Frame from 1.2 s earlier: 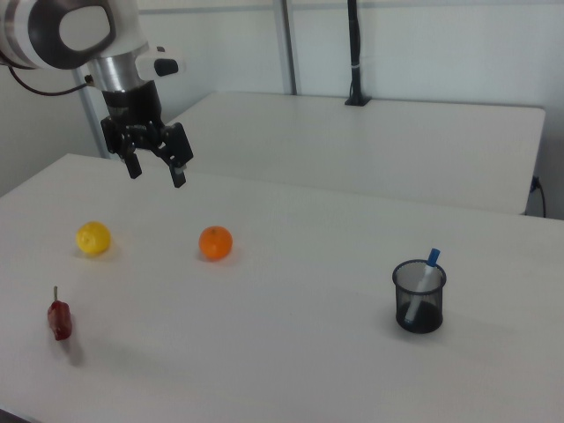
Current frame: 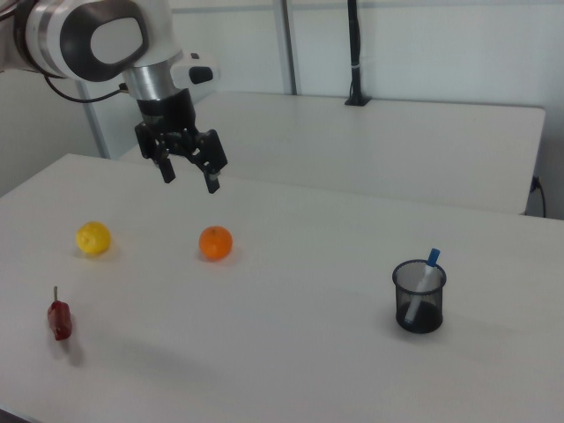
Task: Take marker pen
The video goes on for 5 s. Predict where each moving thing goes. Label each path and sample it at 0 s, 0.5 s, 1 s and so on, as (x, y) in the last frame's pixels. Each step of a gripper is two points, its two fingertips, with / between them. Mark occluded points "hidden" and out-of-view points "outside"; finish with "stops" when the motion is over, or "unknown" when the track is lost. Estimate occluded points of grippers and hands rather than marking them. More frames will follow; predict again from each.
blue and white marker pen: (422, 286) (422, 286) (422, 286) (422, 286) (422, 286) (421, 286) (420, 286) (420, 286) (425, 268) (399, 246) (310, 221)
black robot gripper: (168, 182)/(214, 192) (233, 174)/(277, 187) (296, 196)/(336, 209) (357, 224)/(394, 237) (419, 252)/(451, 264) (421, 253)/(454, 265) (424, 255)/(456, 266) (434, 257)/(444, 261) (440, 239)/(447, 241) (415, 216)/(422, 218) (330, 191)/(337, 194)

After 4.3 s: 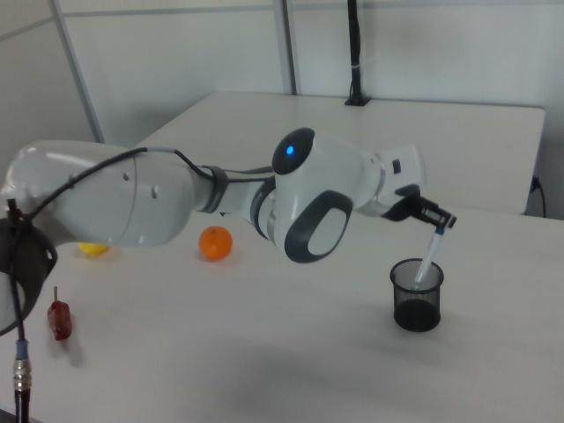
blue and white marker pen: (428, 255) (339, 229) (251, 204) (193, 204) (179, 241) (165, 278) (171, 291) (182, 298) (193, 306) stops
black robot gripper: (443, 225)/(450, 226) (358, 200)/(365, 202) (272, 174)/(280, 177) (215, 176)/(223, 179) (199, 216)/(206, 219) (182, 256)/(190, 258) (181, 262)/(197, 267) (184, 262)/(210, 270) (186, 262)/(222, 273) (175, 229)/(214, 242) (163, 203)/(205, 216)

